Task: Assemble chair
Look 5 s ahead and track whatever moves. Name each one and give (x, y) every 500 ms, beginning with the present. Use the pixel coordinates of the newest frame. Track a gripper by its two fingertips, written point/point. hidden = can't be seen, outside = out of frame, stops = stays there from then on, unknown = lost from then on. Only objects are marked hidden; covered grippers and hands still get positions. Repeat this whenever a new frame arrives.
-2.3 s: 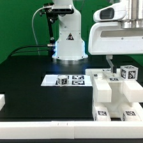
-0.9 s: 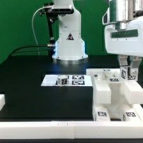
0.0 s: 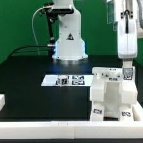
gripper: (128, 73)/(128, 74) (128, 72)/(129, 75) (117, 61)/(120, 62) (113, 62)/(118, 64) (89, 56)/(103, 55) (66, 61)/(86, 60) (56, 67)/(78, 66) (46, 66)/(65, 65) (47, 66)/(65, 66) (46, 70)/(64, 72) (48, 75)/(62, 80)

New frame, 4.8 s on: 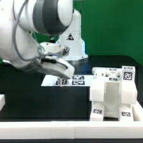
white tagged cube nut: (63, 81) (63, 81) hidden hidden hidden (51, 80) (43, 85) (38, 86) (39, 87) stops
gripper: (45, 73)/(61, 76) (48, 76)/(62, 81) (53, 77)/(64, 83) (56, 78)/(62, 82) (52, 76)/(58, 79) (47, 78)/(54, 79) (37, 82)/(45, 83) (34, 83)/(42, 85) (35, 83)/(51, 86) (34, 80)/(52, 82) (30, 82)/(49, 83)

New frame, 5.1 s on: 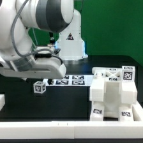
white tagged cube nut: (40, 87) (40, 87) (40, 87) (40, 88) (42, 77) (41, 71) (52, 67) (77, 55) (85, 56) (100, 59) (100, 64)
gripper: (30, 82)/(49, 83) (27, 82)/(44, 84) (27, 85)/(44, 88) (29, 86)/(43, 88) (35, 85)/(42, 86) (35, 67)/(43, 67) (40, 65)/(50, 65) (70, 49)/(81, 48) (82, 46)/(94, 46) (95, 51)/(106, 51) (96, 59)/(107, 59)

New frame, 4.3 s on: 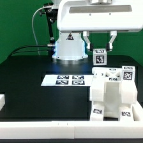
white tagged cube nut: (100, 57) (100, 62) (100, 67) (99, 70) stops
gripper: (94, 51)/(106, 51) (97, 57)/(108, 57) (94, 60)/(106, 61) (94, 64)/(105, 64) (91, 64)/(108, 64) (85, 60)/(112, 60) (85, 59)/(112, 60) (87, 67)/(113, 68) (94, 68)/(105, 68) (94, 67)/(104, 69) (95, 67)/(101, 70)

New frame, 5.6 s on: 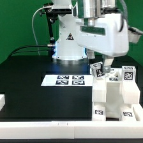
white tagged cube nut: (98, 70) (98, 70) (99, 70) (99, 71) (100, 71) (101, 72) stops
gripper: (94, 66)/(103, 71) (86, 68)/(109, 71) (88, 71)/(115, 70) (94, 71)/(107, 71) (97, 71)/(105, 73) (99, 72)/(102, 74) (93, 70)/(113, 74) (89, 72)/(115, 73) (88, 74)/(109, 73) (93, 73)/(104, 74) (98, 72)/(101, 75)

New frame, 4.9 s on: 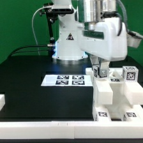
gripper: (97, 72)/(102, 74) (100, 73)/(101, 75) (92, 71)/(109, 76) (88, 72)/(111, 75) (95, 73)/(104, 75) (101, 72)/(102, 76) (103, 72)/(99, 76) (100, 71)/(112, 78) (94, 72)/(113, 78) (100, 74)/(107, 77) (104, 74)/(104, 78)

